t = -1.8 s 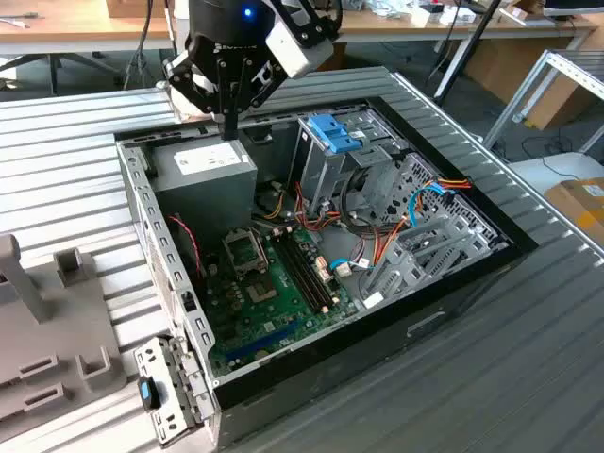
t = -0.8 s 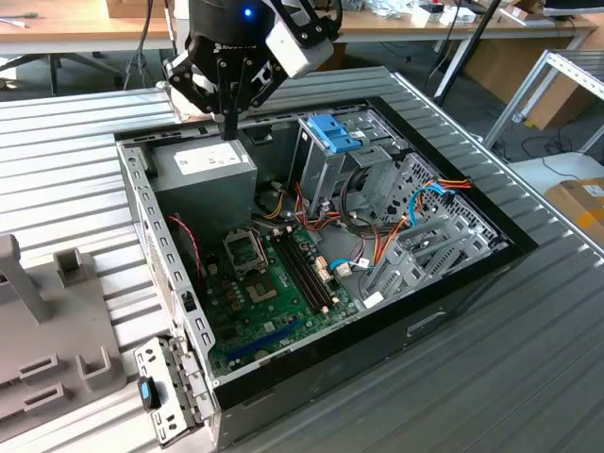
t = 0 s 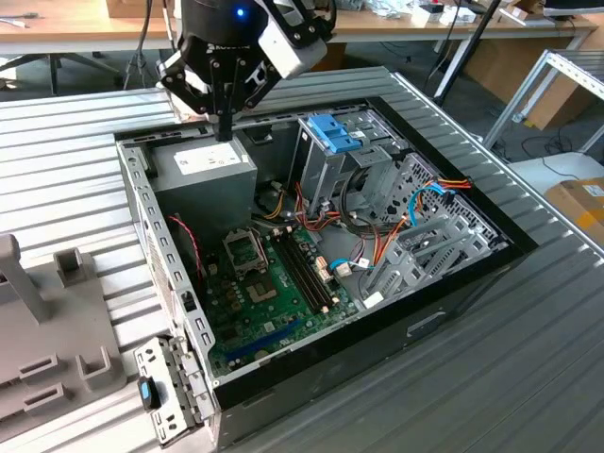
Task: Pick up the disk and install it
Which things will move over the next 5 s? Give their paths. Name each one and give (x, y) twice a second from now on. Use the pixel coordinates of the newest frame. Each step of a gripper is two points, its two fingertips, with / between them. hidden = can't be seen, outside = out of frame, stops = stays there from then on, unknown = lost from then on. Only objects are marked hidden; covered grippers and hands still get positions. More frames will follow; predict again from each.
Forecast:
gripper: (223, 137)/(222, 137) (222, 137)/(222, 137) (220, 138)/(220, 138) (216, 138)/(216, 138) (211, 139)/(210, 139) (205, 140)/(204, 140) (198, 142)/(198, 142) (190, 143)/(189, 143) (180, 145)/(180, 145) (169, 147)/(169, 147) (162, 148)/(161, 148)

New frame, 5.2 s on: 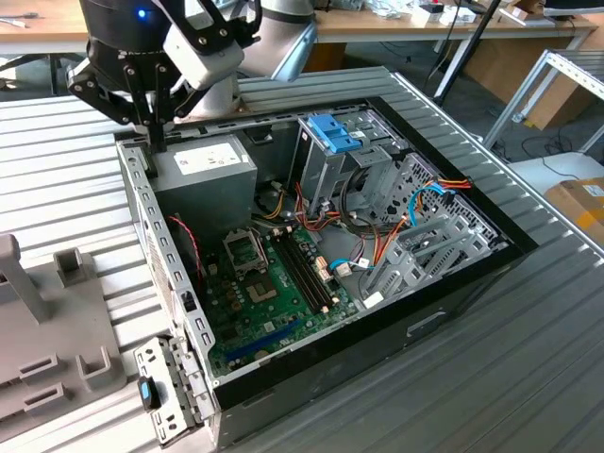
gripper: (159, 149)/(158, 149) (147, 151)/(147, 151) (137, 152)/(137, 152) (123, 155)/(122, 155) (111, 157)/(111, 157) (92, 161)/(91, 161) (79, 163)/(78, 163) (63, 166)/(62, 166) (41, 170)/(40, 170) (28, 172)/(27, 172) (27, 172)/(26, 173)

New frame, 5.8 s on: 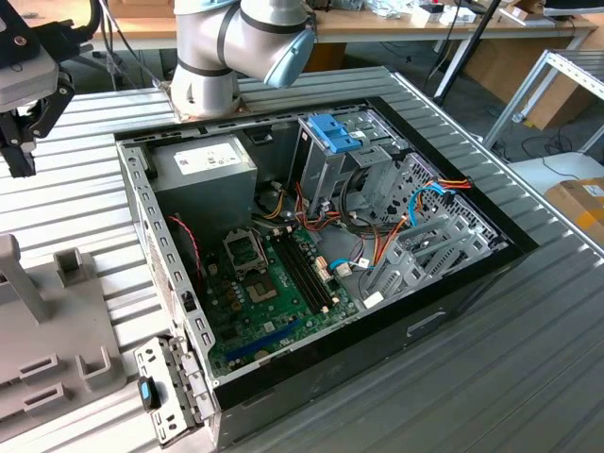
gripper: (27, 173)/(26, 173) (19, 174)/(19, 174) (10, 175)/(10, 176) (1, 177)/outside outside outside outside outside outside outside outside

